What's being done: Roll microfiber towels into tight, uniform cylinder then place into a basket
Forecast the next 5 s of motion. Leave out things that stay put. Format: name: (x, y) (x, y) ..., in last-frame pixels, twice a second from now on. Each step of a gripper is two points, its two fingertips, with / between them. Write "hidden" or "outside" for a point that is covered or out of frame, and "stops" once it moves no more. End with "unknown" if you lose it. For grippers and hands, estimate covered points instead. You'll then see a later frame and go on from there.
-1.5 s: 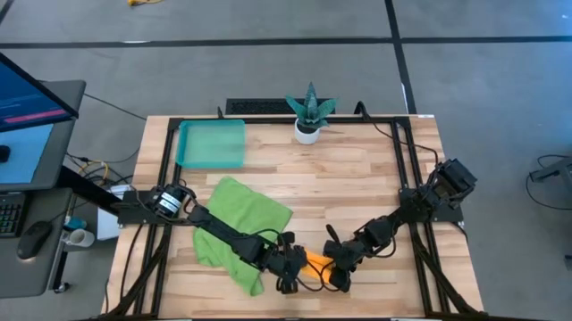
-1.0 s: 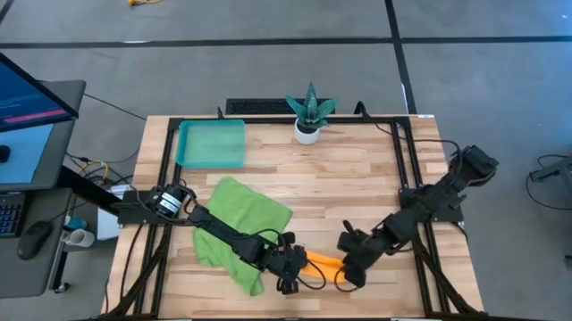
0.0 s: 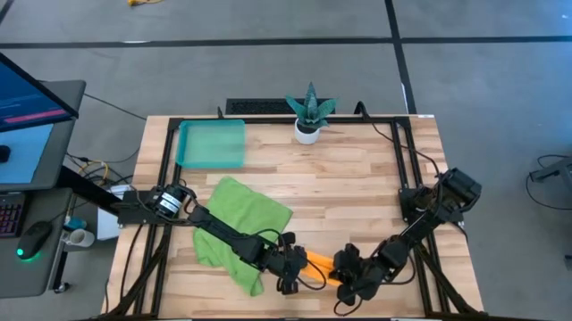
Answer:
robot's left gripper: (300, 267)/(300, 267) (299, 267)/(299, 267) (313, 267)/(313, 267) (307, 267)/(307, 267) stops
robot's right gripper: (331, 279)/(331, 278) (332, 276)/(333, 275) (332, 277)/(333, 276) (331, 277)/(332, 275) (329, 282)/(332, 273) (339, 274)/(340, 267) (343, 286)/(341, 277) (333, 294)/(330, 285) (339, 312)/(332, 296) (338, 295)/(334, 283) (335, 289)/(332, 274)

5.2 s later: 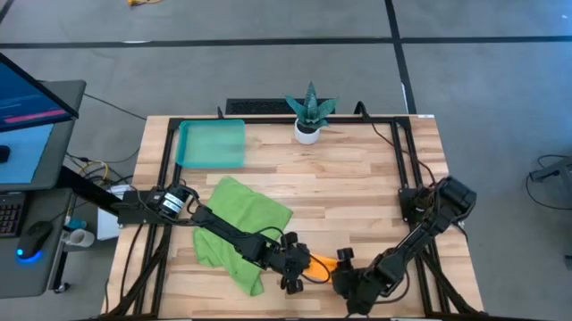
orange microfiber towel: (320, 267) (320, 267) (320, 266) (320, 265) (319, 269) (317, 277) stops
robot's left gripper: (303, 267)/(303, 267) (302, 267)/(302, 267) (302, 268)/(302, 269) (306, 262)/(303, 274) (304, 267)/(303, 271) (297, 285)/(297, 287) (297, 283)/(297, 288) (295, 284)/(295, 288) (286, 276)/(286, 281) (303, 280)/(302, 284) (305, 274)/(305, 275)
robot's right gripper: (335, 287)/(332, 273) (335, 274)/(335, 266) (336, 272)/(336, 268) (336, 272)/(336, 268) (339, 277)/(339, 273) (339, 290)/(339, 286) (336, 282)/(337, 279) stops

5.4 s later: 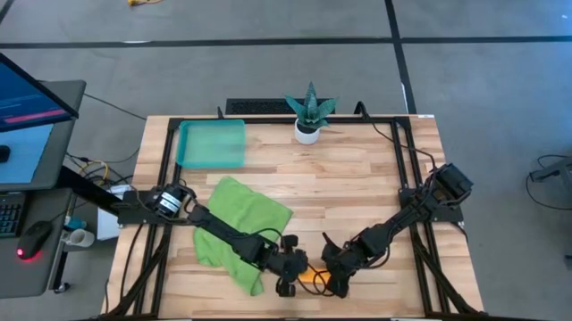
robot's left gripper: (299, 271)/(299, 271) (299, 271)/(299, 271) (311, 276)/(311, 276) (305, 271)/(305, 271) stops
robot's right gripper: (336, 281)/(337, 276) (335, 280)/(337, 275) (336, 280)/(337, 275) (334, 279)/(337, 273) (335, 277)/(338, 266) (337, 273)/(339, 263) (327, 273)/(329, 263) (331, 275)/(331, 268) (335, 271)/(335, 263) (328, 277)/(328, 262) (330, 280)/(331, 268)

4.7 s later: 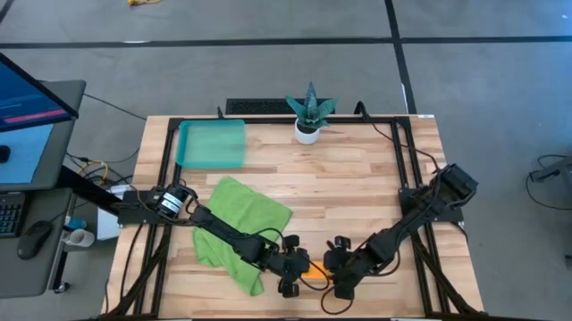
orange microfiber towel: (318, 270) (317, 270) (317, 270) (317, 269) (317, 269) (316, 269) (316, 269) (312, 266) (300, 252) (287, 232) (277, 209)
robot's left gripper: (303, 269)/(303, 269) (303, 269)/(303, 269) (304, 269)/(304, 269) (301, 266)/(301, 267) (304, 263)/(302, 277) (309, 260)/(307, 276) (305, 263)/(305, 271) (301, 265)/(301, 268) (285, 252)/(285, 254) (274, 232)/(274, 234) (262, 210)/(262, 211)
robot's right gripper: (328, 280)/(328, 265) (332, 276)/(332, 268) (333, 274)/(333, 271) (333, 274)/(333, 271) (333, 274)/(333, 271) (333, 274)/(333, 271) (333, 274)/(333, 271) (328, 274)/(328, 270) (308, 257)/(308, 254) (295, 237)/(295, 234) (281, 211)/(281, 208)

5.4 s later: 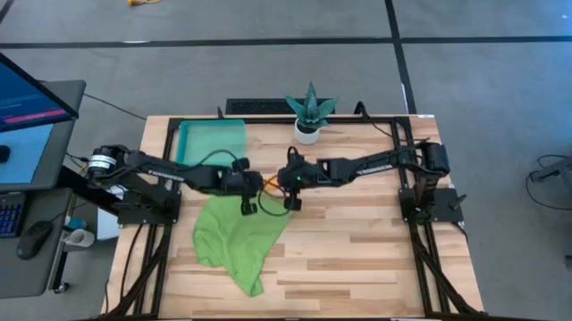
orange microfiber towel: (271, 185) (269, 177) (272, 181) (274, 182) (275, 183) (278, 184) stops
robot's left gripper: (259, 187)/(260, 188) (258, 173)/(258, 174) (262, 180)/(262, 181) (261, 178)/(261, 184) (260, 171)/(261, 181) (279, 173)/(279, 184) (281, 179)/(280, 189) (280, 175)/(279, 186) (279, 180)/(279, 188) stops
robot's right gripper: (277, 185)/(278, 182) (279, 181)/(279, 179) (286, 185)/(286, 183) (287, 187)/(287, 184) (289, 187)/(289, 185) (289, 188)/(289, 185) (290, 188)/(290, 185) (290, 188)/(291, 185) (291, 189)/(291, 186) (291, 191)/(292, 184) (299, 190)/(300, 178)

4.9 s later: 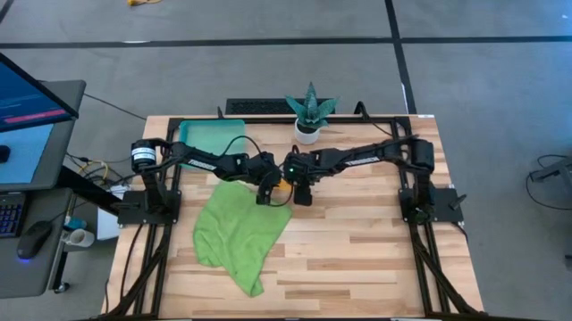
orange microfiber towel: (282, 185) (285, 184) (282, 179) (272, 167) (255, 149) (242, 139) (232, 132) (221, 124) (218, 140) (219, 146) (223, 144)
robot's left gripper: (277, 183)/(277, 185) (276, 183)/(276, 184) (276, 178)/(276, 180) (268, 166)/(268, 168) (248, 150)/(249, 152) (231, 131)/(231, 133) (219, 119)/(219, 121) (212, 125)/(212, 126) (213, 141)/(213, 142) (211, 154)/(211, 156) (215, 144)/(216, 146)
robot's right gripper: (295, 191)/(297, 179) (306, 181)/(308, 170) (312, 182)/(315, 170) stops

